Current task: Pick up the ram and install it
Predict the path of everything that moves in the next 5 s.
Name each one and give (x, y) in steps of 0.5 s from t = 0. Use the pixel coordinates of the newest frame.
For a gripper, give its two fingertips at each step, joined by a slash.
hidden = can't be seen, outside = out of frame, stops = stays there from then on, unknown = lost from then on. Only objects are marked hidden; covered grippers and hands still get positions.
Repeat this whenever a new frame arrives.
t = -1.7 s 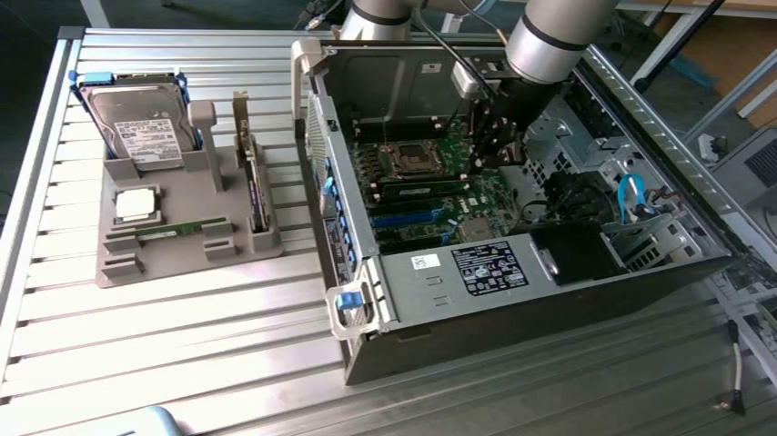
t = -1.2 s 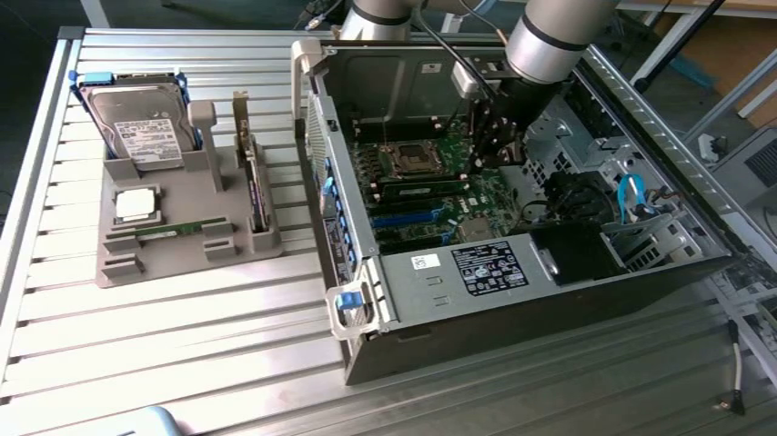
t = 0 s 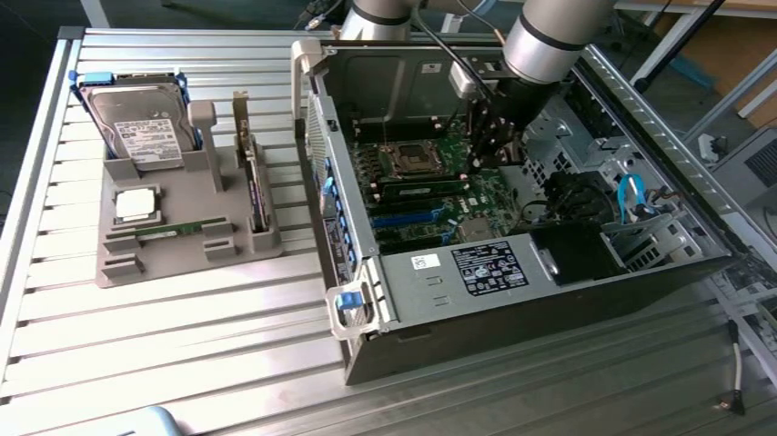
gripper: (470, 171)/(470, 171) (465, 171)/(465, 171) (459, 172)/(459, 172) (453, 172)/(453, 172) (446, 173)/(446, 173) (439, 173)/(439, 173) (430, 174)/(430, 174) (423, 175)/(423, 175) (415, 175)/(415, 176) stops

